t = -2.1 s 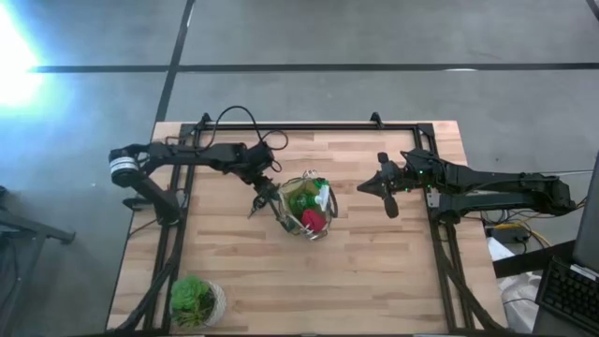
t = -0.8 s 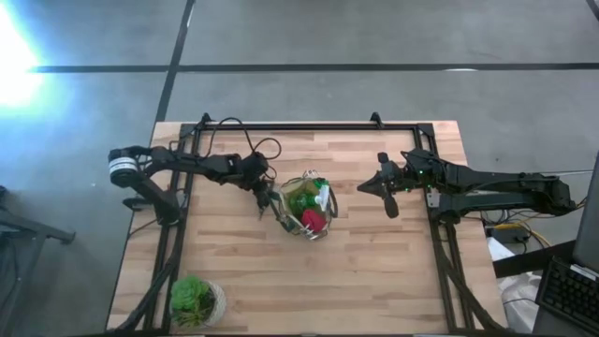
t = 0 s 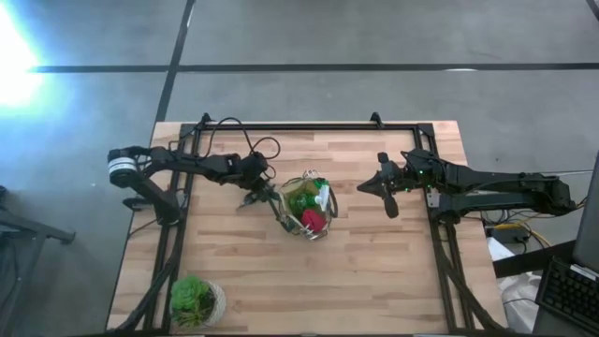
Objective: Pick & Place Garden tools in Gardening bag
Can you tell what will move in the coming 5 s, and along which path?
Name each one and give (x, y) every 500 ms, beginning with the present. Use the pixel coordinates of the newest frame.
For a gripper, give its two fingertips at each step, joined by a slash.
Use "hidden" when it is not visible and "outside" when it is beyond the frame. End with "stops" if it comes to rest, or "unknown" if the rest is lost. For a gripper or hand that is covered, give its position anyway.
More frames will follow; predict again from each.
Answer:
small dark hand rake: (248, 201) (243, 201) (242, 184) (255, 164) (269, 163) (288, 159) (302, 156) stops
robot's left gripper: (260, 185)/(261, 186) (258, 186)/(259, 187) (251, 169)/(252, 170) (249, 151)/(250, 152) (262, 152)/(264, 153) (287, 150)/(289, 151) (296, 143)/(298, 144) (299, 139)/(301, 140) (301, 140)/(302, 141) stops
robot's right gripper: (357, 189)/(357, 189) (357, 189)/(357, 189) (357, 189)/(357, 189) (357, 187)/(357, 187) (354, 163)/(354, 163) (340, 153)/(340, 153) (334, 152)/(335, 143) (330, 159)/(330, 146) (310, 159)/(311, 146) (309, 156)/(309, 147) (307, 154)/(307, 153)

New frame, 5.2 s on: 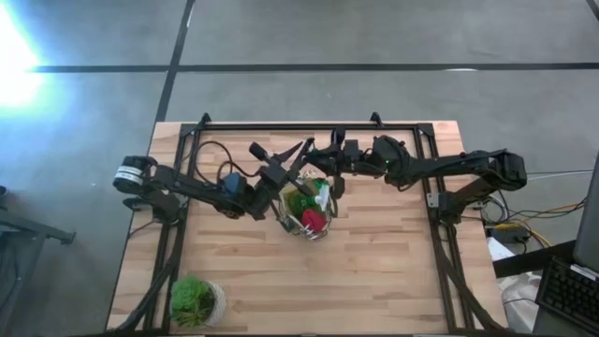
small dark hand rake: (305, 154) (329, 191) (352, 228) (347, 232) (337, 224) (338, 220) (339, 215) (337, 218) (335, 224) (332, 227) (327, 227)
robot's left gripper: (303, 141)/(306, 143) (293, 143)/(299, 148) (295, 152)/(308, 165) (305, 172)/(313, 186) (278, 163)/(286, 172) (249, 148)/(260, 154) (242, 133)/(254, 138) stops
robot's right gripper: (306, 154)/(306, 154) (327, 178)/(326, 177) (364, 233)/(363, 232) (350, 242)/(349, 242) (334, 234)/(334, 234) (340, 211)/(340, 211) (335, 217)/(335, 217) (337, 221)/(338, 220) (331, 225)/(331, 225) (327, 227)/(327, 226) (322, 226)/(322, 225)

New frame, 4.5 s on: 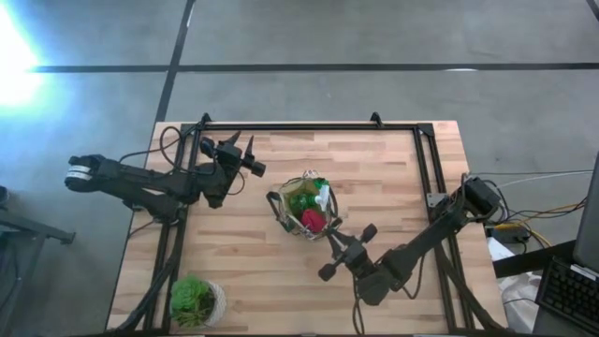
small dark hand rake: (332, 227) (327, 227) (322, 227) stops
robot's right gripper: (327, 227)/(327, 226) (322, 226)/(322, 225) (319, 225)/(319, 224) (311, 228)/(311, 228) (317, 223)/(318, 223) (320, 220)/(321, 219) (320, 219)/(321, 219) (318, 223)/(321, 221) (315, 226)/(320, 221) stops

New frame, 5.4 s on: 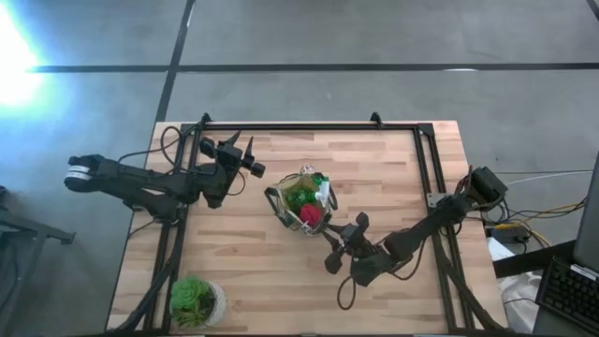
robot's left gripper: (241, 131)/(252, 136) (241, 131)/(252, 136) (241, 131)/(252, 136) (241, 131)/(252, 136) (241, 131)/(252, 136) (241, 131)/(252, 136) (241, 131)/(252, 136) (241, 131)/(252, 136) (243, 132)/(254, 137) (263, 173)/(266, 184) (248, 179)/(250, 190)
robot's right gripper: (322, 230)/(326, 225) (323, 235)/(327, 229) (336, 241)/(338, 236) (359, 227)/(359, 227) (369, 218)/(369, 218) (368, 204)/(368, 204) (370, 196)/(370, 196) stops

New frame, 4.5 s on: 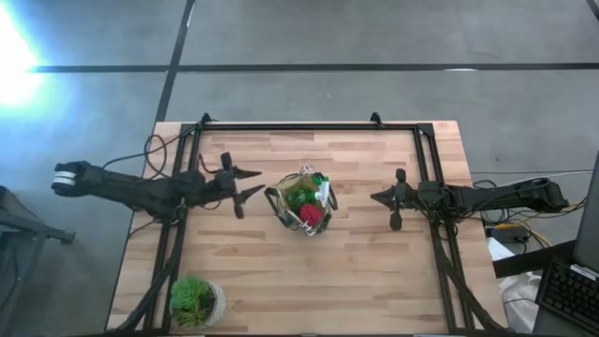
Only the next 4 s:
robot's left gripper: (263, 173)/(266, 184) (248, 179)/(250, 190) (240, 183)/(242, 194) stops

